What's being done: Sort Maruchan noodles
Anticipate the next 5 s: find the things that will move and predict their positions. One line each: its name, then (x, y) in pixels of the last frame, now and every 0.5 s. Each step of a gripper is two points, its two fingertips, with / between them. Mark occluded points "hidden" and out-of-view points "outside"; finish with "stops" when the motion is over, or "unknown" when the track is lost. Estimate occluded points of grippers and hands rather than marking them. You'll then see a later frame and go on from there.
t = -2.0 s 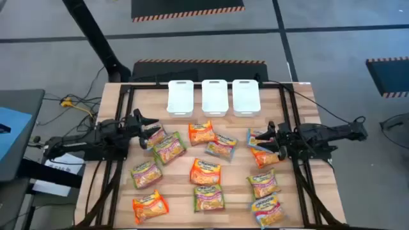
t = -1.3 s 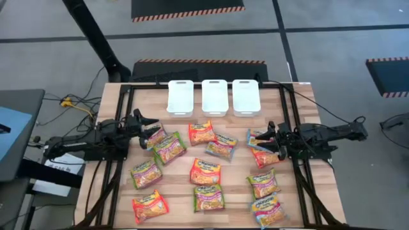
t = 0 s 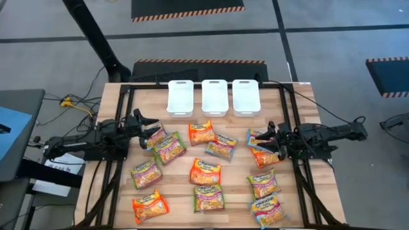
robot's left gripper: (160, 121)/(161, 128) (160, 121)/(161, 128) (160, 121)/(161, 128) (160, 122)/(161, 127) (159, 121)/(160, 125) (156, 115)/(157, 118) (153, 109)/(153, 111) (142, 100)/(141, 104) (148, 96)/(148, 101) (163, 98)/(164, 103) (176, 103)/(178, 108)
robot's right gripper: (257, 144)/(255, 138) (257, 144)/(255, 138) (257, 144)/(255, 138) (257, 144)/(255, 138) (257, 142)/(256, 136) (258, 137)/(256, 132) (265, 127)/(262, 122) (276, 115)/(273, 110) (282, 111)/(279, 105) (279, 111)/(277, 105) (271, 114)/(270, 108)

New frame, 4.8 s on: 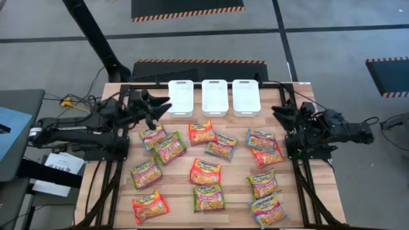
robot's left gripper: (171, 99)/(172, 104) (178, 108)/(182, 113) (177, 104)/(180, 107) (174, 94)/(177, 97) (169, 110)/(172, 113) (174, 122)/(177, 126) (174, 129)/(177, 133) (173, 132)/(176, 135) (171, 136)/(175, 140) (173, 138)/(176, 142) (173, 141)/(175, 143)

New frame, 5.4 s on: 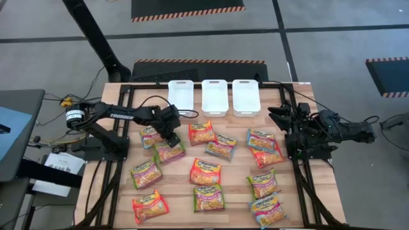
green noodle packet: (169, 150) (173, 148) (177, 145) (183, 139) (183, 126) (180, 108) (177, 89) (175, 76) (176, 82) (176, 84) (175, 87)
robot's left gripper: (176, 142)/(176, 142) (180, 140)/(180, 140) (183, 136)/(183, 136) (186, 132)/(186, 132) (184, 122)/(184, 122) (178, 101)/(178, 101) (172, 82)/(172, 82) (175, 69)/(175, 69) (180, 76)/(180, 76) stops

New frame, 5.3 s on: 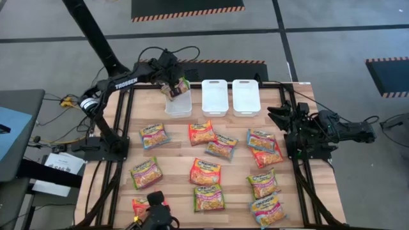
robot's left gripper: (179, 81)/(179, 81) (178, 80)/(178, 80) (177, 80)/(179, 83) (186, 87)/(187, 89) (177, 103)/(179, 105) (173, 94)/(175, 96) (175, 93)/(176, 95) (178, 89)/(180, 91) (192, 89)/(193, 92) (201, 102)/(201, 105) (192, 115)/(192, 119)
robot's right gripper: (268, 113)/(268, 108) (268, 114)/(267, 108) (268, 114)/(267, 108) (267, 114)/(267, 108) (266, 115)/(266, 110) (266, 115)/(266, 110) (266, 115)/(266, 109) (267, 115)/(266, 109) (275, 108)/(274, 100) (272, 105)/(271, 96) (252, 119)/(252, 113)

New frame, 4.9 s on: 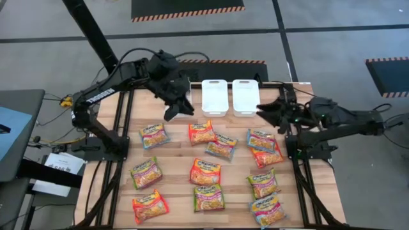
orange noodle packet: (205, 172) (205, 172) (205, 172) (205, 172) (205, 172) (205, 172) (205, 172) (203, 172) (202, 171) (203, 161) (214, 130)
robot's left gripper: (193, 112)/(193, 115) (186, 132)/(186, 135) (176, 144)/(176, 146) (175, 156)/(175, 159) (177, 158)/(177, 161) (177, 158)/(177, 161) (178, 158)/(177, 161) (177, 158)/(177, 161) (177, 158)/(177, 161) (177, 157)/(177, 160) (182, 144)/(182, 147)
robot's right gripper: (256, 113)/(256, 107) (240, 141)/(241, 137) (232, 159)/(236, 157) (222, 170)/(227, 168) (207, 170)/(210, 163) (205, 167)/(208, 158) (208, 170)/(211, 162) (208, 173)/(212, 165) (208, 169)/(209, 168) (205, 164)/(205, 164) (215, 135)/(215, 134)

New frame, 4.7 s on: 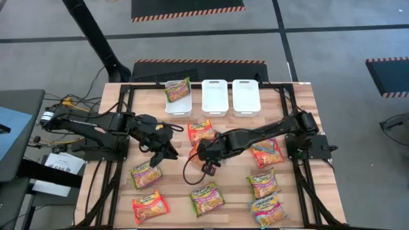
orange noodle packet: (204, 155) (221, 113) (233, 88) (237, 87) (242, 87) (244, 88) stops
robot's left gripper: (178, 155)/(178, 158) (184, 135)/(184, 138) (187, 109)/(188, 112) (183, 91)/(184, 93) (180, 85)/(181, 87) (176, 79)/(177, 81) (171, 74)/(173, 76) stops
robot's right gripper: (206, 156)/(206, 156) (224, 117)/(224, 117) (244, 82)/(244, 82) (248, 80)/(248, 80) (246, 82)/(246, 82) (245, 85)/(246, 84) (247, 84)/(248, 80) (250, 83)/(252, 78) (246, 87)/(248, 83) (260, 101)/(262, 98) (270, 117)/(274, 115)

